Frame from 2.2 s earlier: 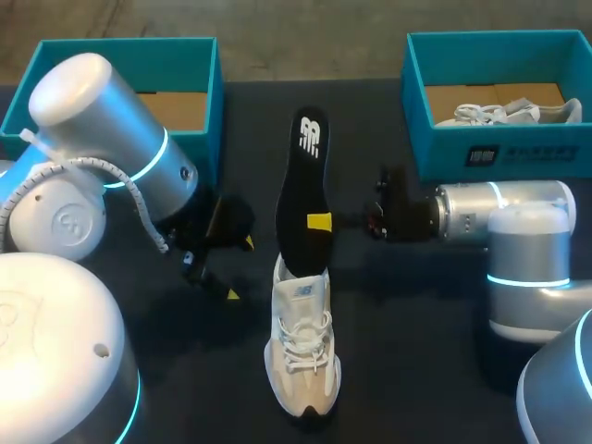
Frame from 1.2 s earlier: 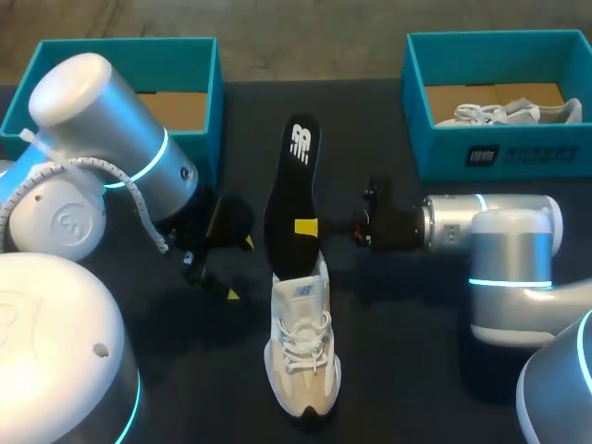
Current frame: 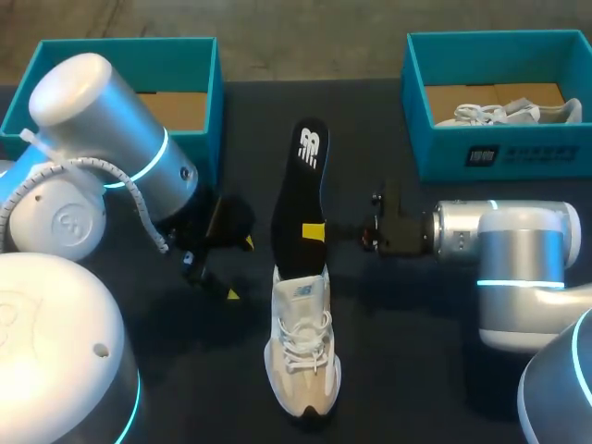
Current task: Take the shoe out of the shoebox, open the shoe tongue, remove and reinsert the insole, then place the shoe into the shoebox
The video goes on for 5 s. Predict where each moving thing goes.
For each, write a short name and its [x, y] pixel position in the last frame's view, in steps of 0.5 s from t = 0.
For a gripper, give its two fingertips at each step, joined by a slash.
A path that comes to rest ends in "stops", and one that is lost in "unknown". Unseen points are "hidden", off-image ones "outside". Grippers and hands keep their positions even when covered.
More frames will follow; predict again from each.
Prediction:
black insole: [302, 210] [304, 210] [300, 211] [301, 218] [303, 229] [303, 239] [301, 245] [300, 252] [297, 258] stops
robot's right gripper: [302, 231]/[303, 230] [305, 231]/[305, 230] [301, 228]/[301, 228] [302, 238]/[302, 238] [302, 249]/[302, 248] [303, 260]/[303, 260] [302, 270]/[302, 269] [299, 277]/[300, 277] [298, 280]/[299, 280] stops

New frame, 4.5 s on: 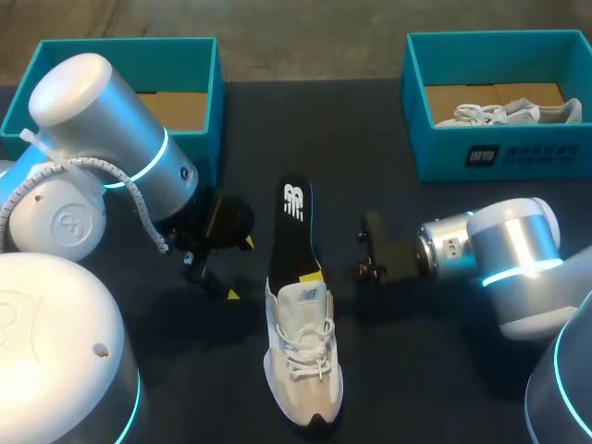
robot's right gripper: [301, 285]/[301, 285] [299, 284]/[299, 283] [295, 278]/[295, 277] [291, 273]/[291, 271] [289, 273]/[290, 270] [287, 267]/[287, 263] [283, 257]/[283, 254] [287, 250]/[288, 248] [282, 251]/[283, 249] [284, 252]/[284, 252] [284, 256]/[284, 256]

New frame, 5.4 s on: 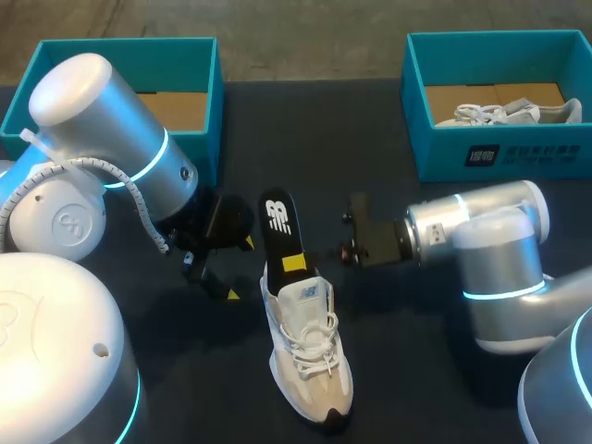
black insole: [293, 271] [295, 282] [296, 286] [297, 284] [297, 284] [297, 284] [300, 295] [300, 299] [298, 296] [297, 293] [296, 291]
robot's right gripper: [284, 265]/[284, 265] [285, 279]/[285, 279] [287, 283]/[287, 283] [283, 274]/[285, 272] [282, 260]/[284, 257] [284, 250]/[284, 250] [290, 263]/[290, 262] [287, 266]/[287, 266] [287, 257]/[289, 255] [287, 267]/[289, 264] [285, 268]/[286, 268]

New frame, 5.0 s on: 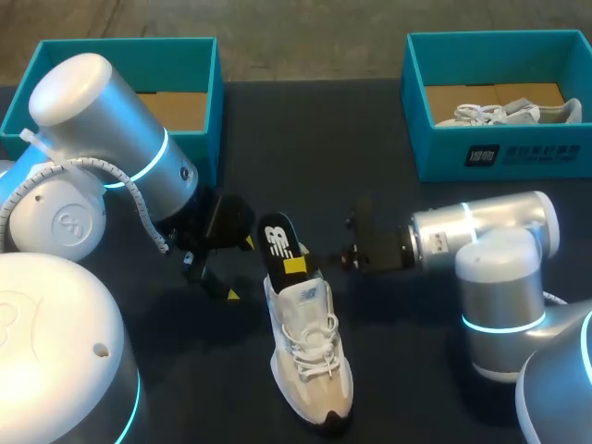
black insole: [296, 291] [298, 300] [300, 305] [300, 303] [301, 308] [302, 314] [303, 313] [303, 315] [304, 319] stops
robot's right gripper: [285, 268]/[286, 268] [287, 277]/[287, 277] [289, 286]/[289, 286] [284, 274]/[287, 272] [288, 271]/[289, 271] [288, 284]/[288, 284] [287, 271]/[290, 270] [289, 271]/[289, 271] [289, 284]/[290, 284] [286, 277]/[289, 276] [289, 274]/[290, 274]

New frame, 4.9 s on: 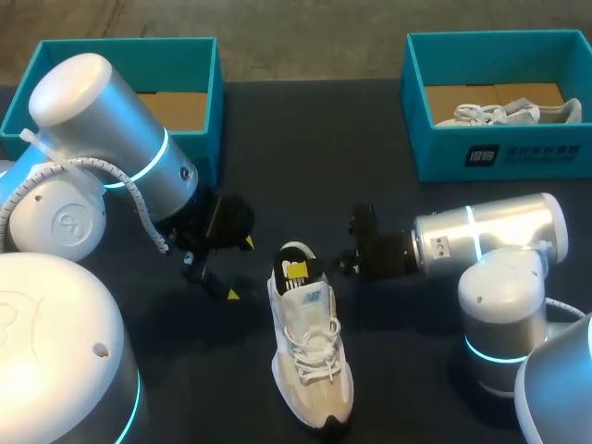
robot's left gripper: [247, 251]/[235, 296] [247, 251]/[235, 296] [247, 251]/[235, 296] [247, 251]/[235, 296] [247, 251]/[235, 296] [247, 251]/[235, 296] [247, 251]/[235, 296] [247, 251]/[235, 296] [247, 240]/[233, 284] [196, 208]/[168, 248] [155, 180]/[121, 220]
robot's right gripper: [288, 273]/[289, 273] [292, 288]/[292, 288] [286, 278]/[293, 277] [293, 280]/[294, 279] [287, 284]/[292, 283] [282, 273]/[296, 270] [293, 268]/[310, 264] [311, 259]/[331, 257] [307, 258]/[330, 258] [296, 261]/[301, 261] [271, 260]/[271, 260]

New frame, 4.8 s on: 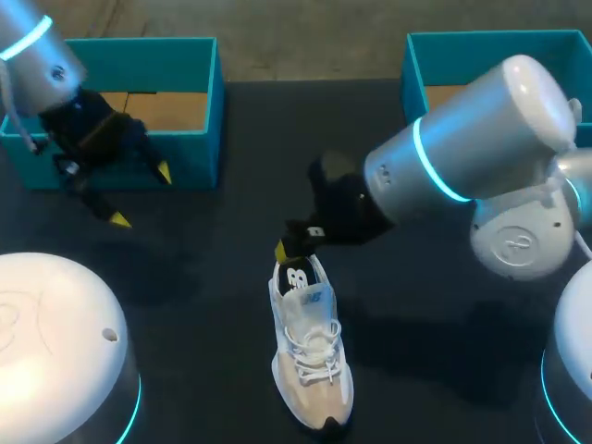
robot's left gripper: [165, 186]/[131, 226] [154, 180]/[120, 221] [139, 164]/[105, 201] [136, 157]/[100, 191] stops
robot's right gripper: [279, 258]/[279, 258] [268, 262]/[268, 262] [284, 274]/[284, 274] [281, 277]/[281, 277] [283, 269]/[283, 269] [288, 271]/[288, 271] [279, 272]/[279, 272] [281, 279]/[281, 279] [293, 272]/[293, 272] [308, 276]/[308, 276] [303, 282]/[303, 282]

